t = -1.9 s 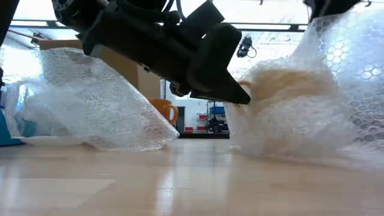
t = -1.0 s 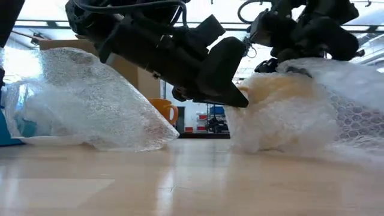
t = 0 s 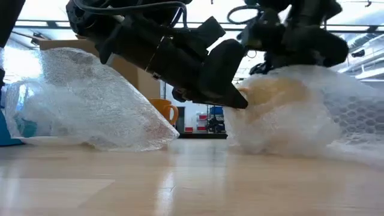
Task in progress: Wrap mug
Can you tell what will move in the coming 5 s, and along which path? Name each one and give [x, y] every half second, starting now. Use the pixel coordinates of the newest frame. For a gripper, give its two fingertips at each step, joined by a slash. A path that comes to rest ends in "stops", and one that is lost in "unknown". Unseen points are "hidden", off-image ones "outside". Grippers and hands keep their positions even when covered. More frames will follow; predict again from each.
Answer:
clear bubble wrap sheet: [306, 113] [306, 114] [305, 114] [305, 114] [305, 114] [305, 114] [305, 113] [306, 110] [306, 109] [306, 106] [309, 98]
right gripper: [284, 88]/[274, 84] [284, 90]/[274, 86] [284, 92]/[274, 89] [283, 94]/[274, 91] [283, 96]/[274, 92] [282, 98]/[273, 94] [287, 88]/[271, 84] [310, 58]/[286, 48] [335, 37]/[311, 18] outside outside

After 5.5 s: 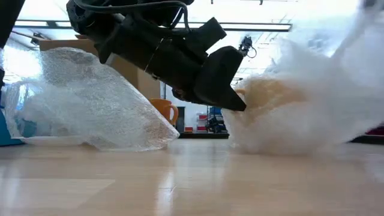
yellow mug: [277, 115] [277, 115] [280, 114] [288, 114] [290, 114] [290, 112] [286, 113] [290, 113] [295, 114] [292, 114] [283, 114]
clear bubble wrap sheet: [312, 90] [298, 93] [286, 106] [290, 108] [295, 102] [292, 106] [285, 109] [292, 110] [300, 110] [297, 110] [289, 109]
left gripper: [245, 108]/[242, 106] [246, 108]/[243, 105] [251, 102]/[247, 102] [261, 101]/[256, 101] [264, 107]/[260, 105] [265, 95]/[261, 94] [258, 98]/[253, 104] [267, 69]/[255, 79] [276, 41]/[257, 53] [272, 42]/[250, 54] [270, 59]/[248, 66]
right gripper: [370, 8]/[364, 5] [289, 49]/[283, 46] [279, 84]/[272, 80] [278, 88]/[270, 85] [281, 67]/[268, 63] [287, 79]/[274, 75] [284, 90]/[275, 87] [288, 93]/[280, 90] [292, 97]/[284, 94] [289, 97]/[282, 94] [284, 94]/[276, 91]

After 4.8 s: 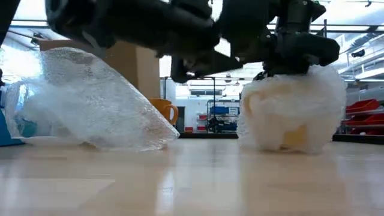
yellow mug: [287, 114] [278, 114] [275, 114] [274, 114] [273, 114] [273, 114] [275, 115] [276, 115] [278, 116] [273, 116] [267, 117]
clear bubble wrap sheet: [292, 110] [285, 109] [282, 108] [281, 108] [281, 108] [283, 106] [283, 104] [282, 104] [280, 104] [273, 105] [264, 107]
left gripper: [264, 55]/[242, 64] [279, 65]/[257, 70] [272, 63]/[248, 66] [265, 58]/[244, 65] [273, 68]/[252, 74] [277, 75]/[255, 80] [277, 77]/[255, 81] [278, 78]/[254, 82] [278, 80]/[254, 84] [260, 73]/[238, 75] [238, 65]/[219, 64]
right gripper: [285, 96]/[277, 93] [282, 92]/[274, 89] [280, 91]/[272, 88] [280, 91]/[272, 88] [279, 90]/[271, 87] [282, 76]/[273, 73] [289, 66]/[279, 61] [297, 65]/[287, 56] [305, 63]/[294, 52] [304, 70]/[292, 59] [300, 80]/[288, 70]

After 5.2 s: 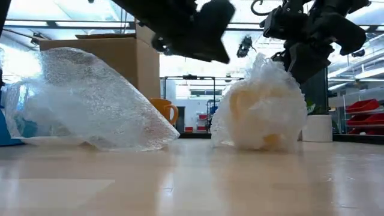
yellow mug: [264, 117] [276, 116] [283, 116] [300, 115] [315, 115] [311, 114] [312, 113] [313, 114] [311, 115] [306, 115] [305, 116]
clear bubble wrap sheet: [260, 107] [278, 107] [280, 109] [300, 111] [314, 109] [312, 105] [312, 103] [317, 101] [318, 103] [316, 105] [316, 107]
left gripper: [229, 61]/[211, 59] [239, 113]/[233, 110] [258, 107]/[250, 104] [285, 99]/[269, 100] [293, 111]/[277, 108] [291, 96]/[274, 92] [292, 93]/[274, 90] [287, 60]/[268, 61] [288, 66]/[267, 69] [286, 78]/[266, 83] [286, 78]/[265, 81]
right gripper: [298, 83]/[286, 74] [296, 75]/[284, 65] [305, 83]/[280, 67] [314, 89]/[298, 80] [313, 82]/[300, 76] [319, 71]/[305, 66] [321, 70]/[307, 65] [321, 68]/[307, 62] [320, 70]/[307, 65] [312, 70]/[301, 64] [308, 78]/[297, 73]

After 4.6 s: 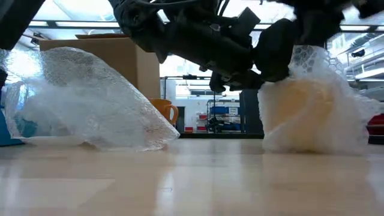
yellow mug: [305, 115] [305, 116] [305, 115] [302, 115] [301, 115] [301, 115] [300, 115] [300, 116] [292, 116] [288, 118] [293, 118]
clear bubble wrap sheet: [316, 106] [316, 107] [314, 110] [310, 110] [310, 110] [308, 116] [306, 116] [305, 116] [293, 115] [286, 118] [292, 117]
left gripper: [285, 79]/[265, 83] [287, 78]/[265, 81] [304, 56]/[281, 52] [309, 60]/[286, 67] [303, 76]/[280, 78] [294, 78]/[276, 77] [275, 76]/[261, 77] [256, 74]/[247, 78] [247, 77]/[238, 87] [238, 114]/[231, 118] [232, 135]/[225, 133]
right gripper: [309, 68]/[298, 63] [308, 80]/[297, 75] [307, 91]/[296, 87] [308, 79]/[298, 74] [301, 65]/[290, 60] [304, 98]/[295, 96] [302, 99]/[293, 97] [300, 100]/[291, 98] [297, 97]/[289, 95] [292, 110]/[285, 108] [297, 96]/[291, 94]

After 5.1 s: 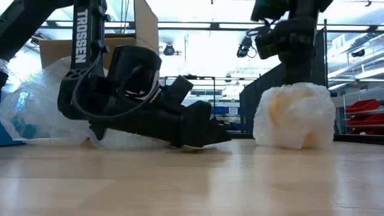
yellow mug: [294, 118] [296, 118] [296, 118] [304, 118] [311, 118] [309, 118] [308, 118] [307, 119] [311, 117] [313, 116] [311, 118]
clear bubble wrap sheet: [294, 116] [296, 117] [297, 116] [305, 116] [312, 116] [309, 117] [308, 117] [307, 118] [312, 115] stops
right gripper: [299, 92]/[292, 90] [295, 109]/[288, 106] [293, 90]/[287, 88] [298, 93]/[291, 91] [303, 96]/[296, 95] [308, 104]/[300, 102] [307, 109]/[299, 107] [302, 112]/[295, 110] [310, 100]/[303, 98] [309, 103]/[301, 101] [301, 92]/[293, 90]

